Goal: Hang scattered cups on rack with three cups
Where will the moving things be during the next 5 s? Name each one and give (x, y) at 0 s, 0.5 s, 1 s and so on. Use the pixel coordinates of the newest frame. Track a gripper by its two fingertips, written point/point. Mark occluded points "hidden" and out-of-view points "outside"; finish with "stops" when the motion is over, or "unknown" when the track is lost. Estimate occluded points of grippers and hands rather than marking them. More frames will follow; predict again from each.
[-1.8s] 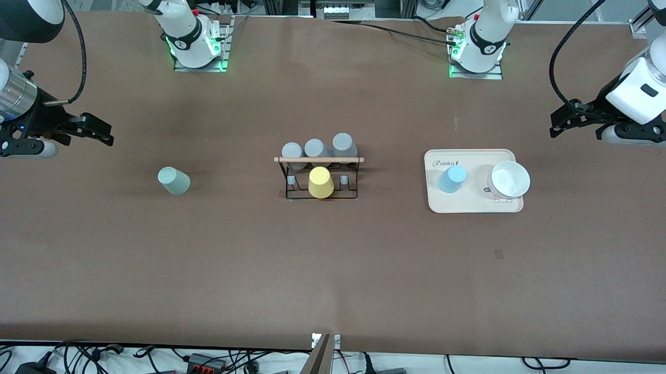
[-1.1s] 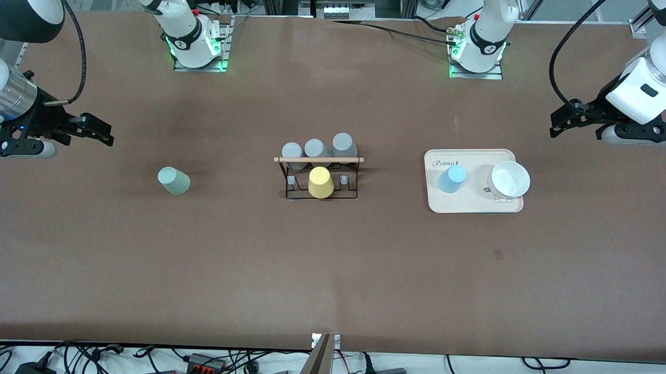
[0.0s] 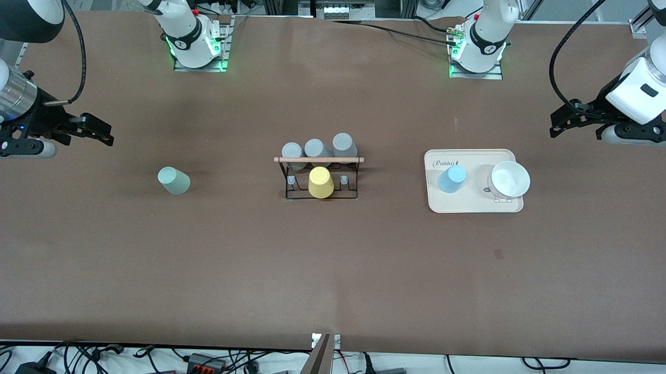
light blue cup: (452, 179) (452, 179) (452, 179) (452, 179) (452, 179) (452, 179) (452, 179) (451, 179) (451, 180) (454, 185) (459, 190)
robot's left gripper: (553, 134)/(595, 136) (553, 134)/(595, 136) (553, 134)/(595, 136) (553, 134)/(595, 136) (528, 125)/(566, 128) (476, 155)/(510, 162) (451, 171)/(480, 177) (444, 176)/(471, 181) (441, 177)/(467, 183) (444, 181)/(464, 185) (451, 185)/(473, 190)

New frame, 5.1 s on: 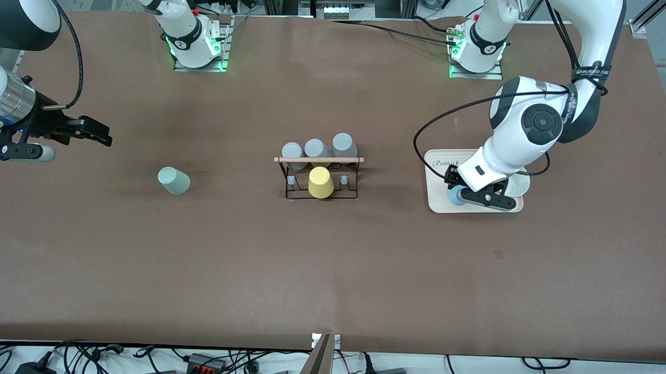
light blue cup: (460, 191) (394, 193) (356, 188) hidden hidden hidden hidden hidden (344, 188) stops
robot's left gripper: (450, 187)/(472, 192) (383, 187)/(408, 188) (345, 183)/(367, 179) (334, 178)/(357, 175) (334, 181)/(356, 178) (332, 184)/(354, 181) (334, 186)/(355, 184) (331, 188)/(360, 185) (334, 188)/(365, 185) (386, 167)/(423, 165) (486, 149)/(528, 153)
robot's right gripper: (70, 141)/(108, 143) (73, 143)/(112, 144) (74, 142)/(112, 143) (74, 142)/(113, 143) (74, 142)/(113, 143) (75, 142)/(113, 143) (76, 144)/(114, 146) (77, 145)/(115, 146) (80, 146)/(116, 148) (107, 164)/(140, 166) (137, 178)/(165, 178)

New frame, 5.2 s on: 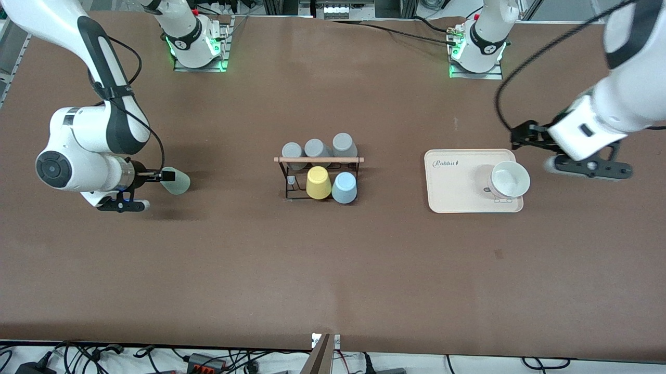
pale green cup: (174, 181) (174, 181) (175, 181) (174, 182) (180, 180) (218, 170) (261, 167) (271, 175) (278, 177) (286, 179) (289, 182)
robot's left gripper: (514, 146)/(555, 151) (527, 140)/(567, 144) (525, 132)/(567, 137) (525, 129)/(566, 134) (527, 129)/(568, 134) (527, 129)/(568, 134) (528, 129)/(569, 134) stops
robot's right gripper: (144, 176)/(172, 177) (153, 175)/(180, 176) (156, 175)/(179, 176) (158, 176)/(176, 177) (160, 174)/(180, 173) (199, 162)/(220, 160) (247, 155)/(270, 156) (255, 166)/(277, 167) (268, 166)/(290, 168) (270, 169)/(292, 171) (273, 174)/(294, 175)

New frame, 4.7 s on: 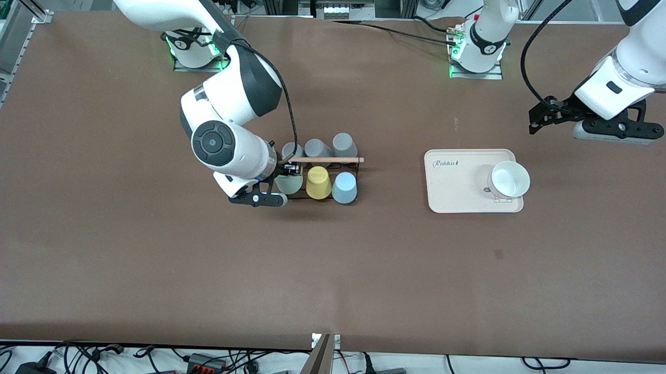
robot's right gripper: (272, 170)/(293, 172) (274, 176)/(295, 177) (278, 180)/(298, 182) (279, 180)/(299, 182) (264, 183)/(296, 186) (201, 189)/(234, 196) (137, 174)/(172, 180) (99, 156)/(136, 162) (90, 133)/(129, 136) (83, 134)/(122, 136) (81, 134)/(121, 136)

